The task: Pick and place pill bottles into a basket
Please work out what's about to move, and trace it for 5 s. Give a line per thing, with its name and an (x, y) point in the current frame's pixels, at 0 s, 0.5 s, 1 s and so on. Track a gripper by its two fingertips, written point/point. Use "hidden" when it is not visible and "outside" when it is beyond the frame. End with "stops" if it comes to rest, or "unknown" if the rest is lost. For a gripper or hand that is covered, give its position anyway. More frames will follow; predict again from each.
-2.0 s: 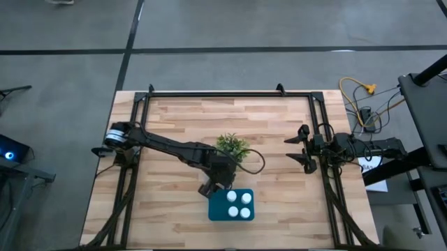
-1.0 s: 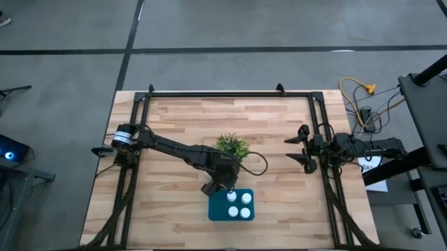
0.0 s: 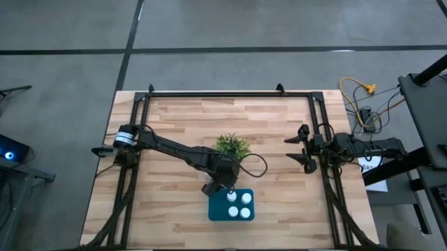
white pill bottle: hidden hidden hidden hidden (233, 175) (226, 186) (219, 196) stops
robot's left gripper: (233, 179)/(226, 187) (235, 179)/(229, 187) (234, 180)/(230, 186) (235, 172)/(231, 178) (234, 168)/(232, 175) (225, 188)/(221, 195) stops

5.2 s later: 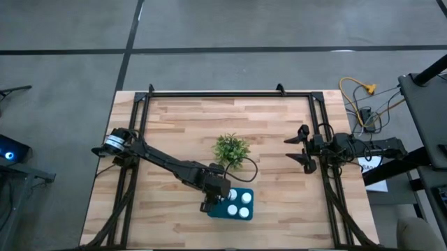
robot's left gripper: (224, 189)/(222, 199) (225, 189)/(222, 199) (224, 181)/(221, 191) (219, 166)/(217, 176) (214, 162)/(212, 173) (213, 165)/(212, 175) (214, 166)/(212, 176) (213, 167)/(212, 177) (214, 166)/(212, 175) (214, 168)/(212, 178) (214, 170)/(213, 177)

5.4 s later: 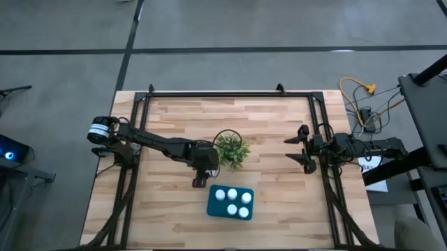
white pill bottle: (211, 172) (215, 177) (218, 195) (220, 204) hidden hidden hidden hidden hidden (220, 206) (220, 206)
robot's left gripper: (215, 168)/(213, 175) (219, 169)/(217, 177) (221, 190)/(218, 198) (223, 200)/(220, 208) (222, 202)/(219, 209) (223, 202)/(220, 210) (222, 202)/(219, 210) (223, 203)/(221, 211) stops

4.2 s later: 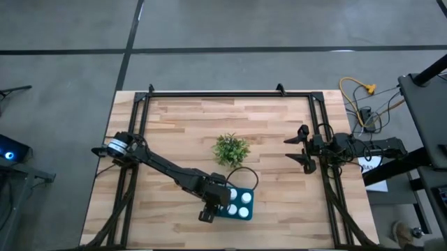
robot's left gripper: (224, 203)/(221, 210) (226, 202)/(222, 212) (227, 202)/(224, 212) (225, 201)/(221, 211) (225, 201)/(222, 211) (225, 199)/(222, 209) (229, 182)/(228, 193) (232, 165)/(232, 176) (215, 151)/(216, 161) (206, 151)/(205, 161) (199, 148)/(198, 158)

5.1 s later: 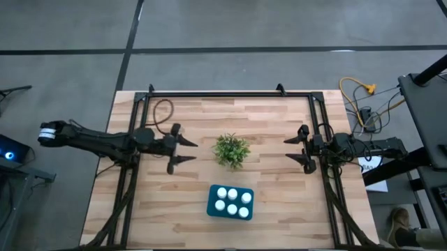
robot's left gripper: (197, 144)/(195, 155) (182, 139)/(181, 149) (176, 144)/(174, 153) (174, 145)/(171, 154) (178, 151)/(178, 153) (179, 155)/(179, 155) stops

